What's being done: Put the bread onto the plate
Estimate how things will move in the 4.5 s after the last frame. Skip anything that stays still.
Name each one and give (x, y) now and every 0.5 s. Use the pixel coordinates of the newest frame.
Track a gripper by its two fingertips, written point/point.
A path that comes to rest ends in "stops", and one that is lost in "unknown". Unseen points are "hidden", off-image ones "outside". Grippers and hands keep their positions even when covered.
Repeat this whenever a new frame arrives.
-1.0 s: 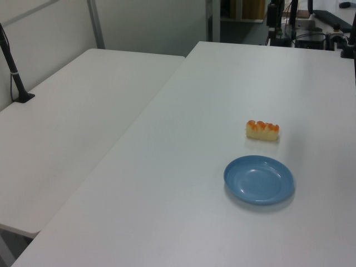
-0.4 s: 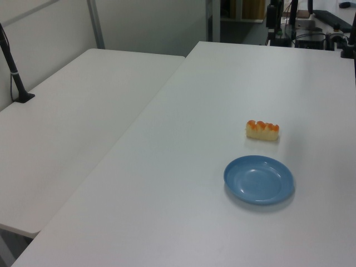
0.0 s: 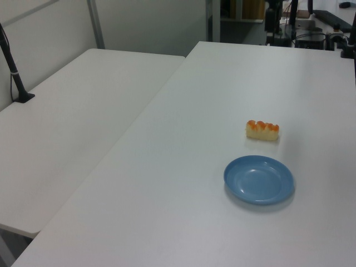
bread loaf: (262, 131) (262, 131) (262, 131) (262, 131) (260, 130) (254, 122) (257, 158) (251, 170) stops
gripper: (275, 34)/(270, 45) (262, 68)/(256, 79) (260, 107)/(255, 120) (263, 124)/(261, 137) (261, 129)/(260, 134) (254, 122)/(252, 127) (259, 159)/(258, 167) (252, 160)/(250, 180) (251, 127)/(246, 147) (255, 71)/(247, 85)

